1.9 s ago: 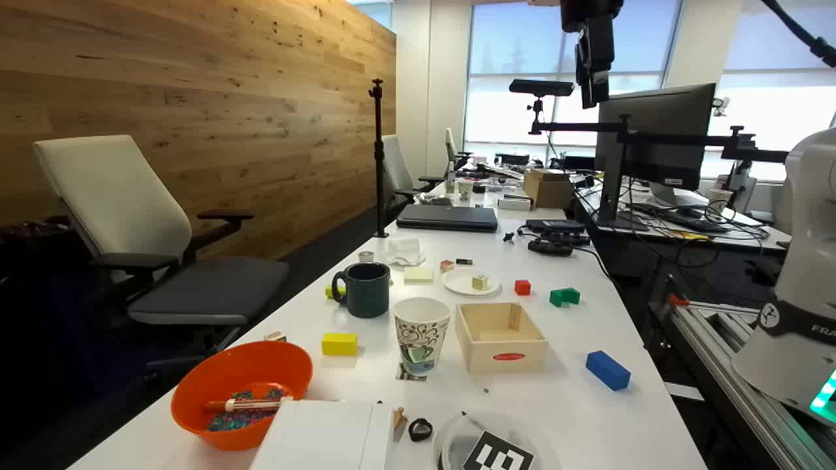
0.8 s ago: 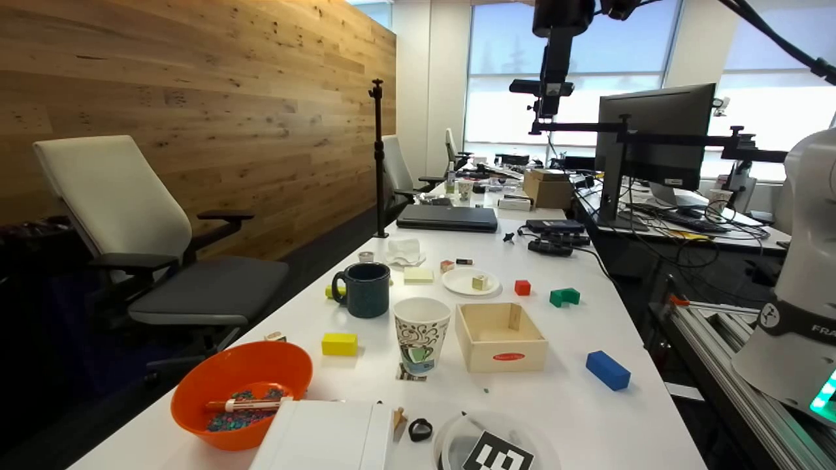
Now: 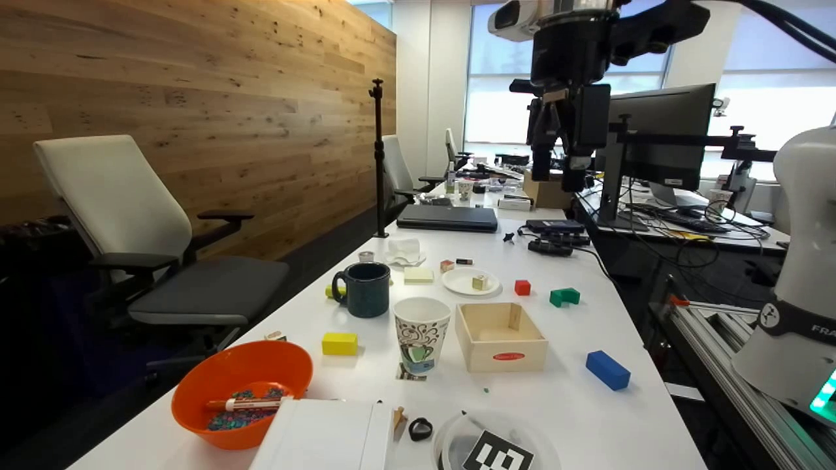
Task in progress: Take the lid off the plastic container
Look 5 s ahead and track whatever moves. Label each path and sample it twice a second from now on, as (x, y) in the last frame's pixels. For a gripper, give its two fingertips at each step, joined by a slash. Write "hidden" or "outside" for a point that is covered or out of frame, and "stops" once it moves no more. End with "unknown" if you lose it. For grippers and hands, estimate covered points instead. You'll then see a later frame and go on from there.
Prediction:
gripper: (539, 180)/(567, 191) (527, 188)/(547, 200) (512, 234)/(523, 256) (502, 299)/(515, 336) (485, 345)/(494, 393) (496, 360)/(507, 412) (497, 373)/(509, 428) (490, 377)/(493, 428) (488, 373)/(487, 420) (491, 378)/(490, 426) (491, 385)/(489, 424)

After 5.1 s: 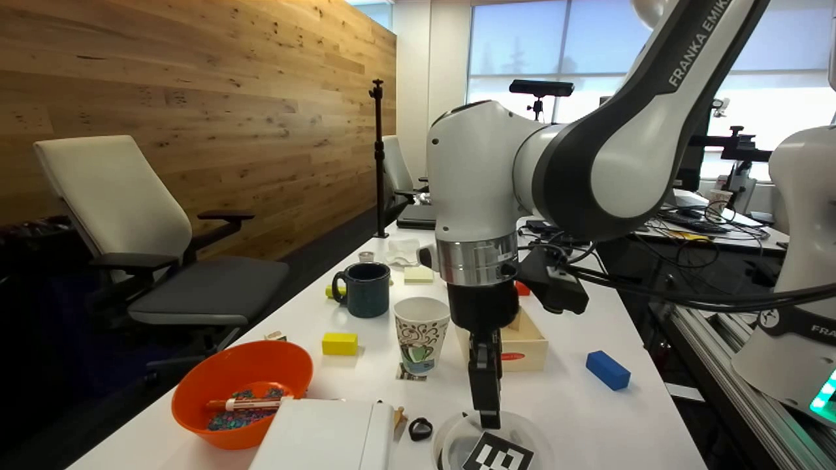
clear round lid with black-and-white marker: (496, 457) (493, 445) (491, 448) (490, 453) (489, 458) (502, 454) (516, 449) stops
clear plastic container with tape inside: (492, 465) (490, 457) (489, 459) (487, 462) (486, 465) (498, 462) (509, 458) stops
gripper: (491, 387)/(489, 423) (487, 402)/(486, 412) (482, 406)/(482, 409) (473, 410)/(473, 414) (481, 409)/(482, 413) (500, 406)/(501, 410) (505, 399)/(508, 414) (503, 400)/(505, 410) (491, 375)/(495, 413) (489, 370)/(491, 406) (490, 378)/(493, 405)

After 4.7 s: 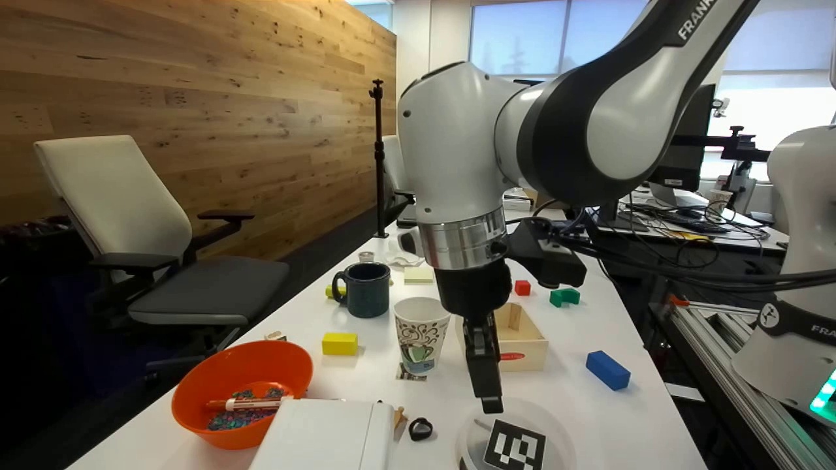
clear round lid with black-and-white marker: (516, 449) (513, 449) (509, 449) (502, 442) (488, 421) (473, 400) (470, 377) (482, 374) (489, 379) (485, 379) (487, 388)
gripper: (489, 370)/(491, 407) (492, 380)/(494, 406) (497, 385)/(499, 410) (500, 399)/(500, 402) (498, 399)/(498, 402) (479, 368)/(479, 371) (476, 332)/(475, 334) (500, 340)/(499, 342) (506, 351)/(505, 352) (506, 349)/(504, 350) (509, 363)/(507, 364)

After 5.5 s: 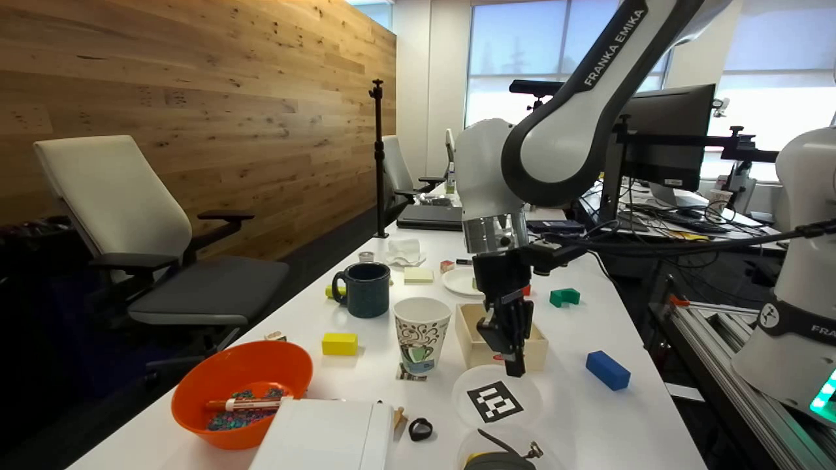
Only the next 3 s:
clear round lid with black-and-white marker: (496, 402) (506, 406) (506, 410) (504, 422) stops
gripper: (517, 372)/(515, 374) (524, 375)/(522, 377) (524, 378)/(523, 380) (528, 368)/(514, 387) (503, 330)/(475, 356) (486, 295)/(456, 314) (514, 280)/(506, 299)

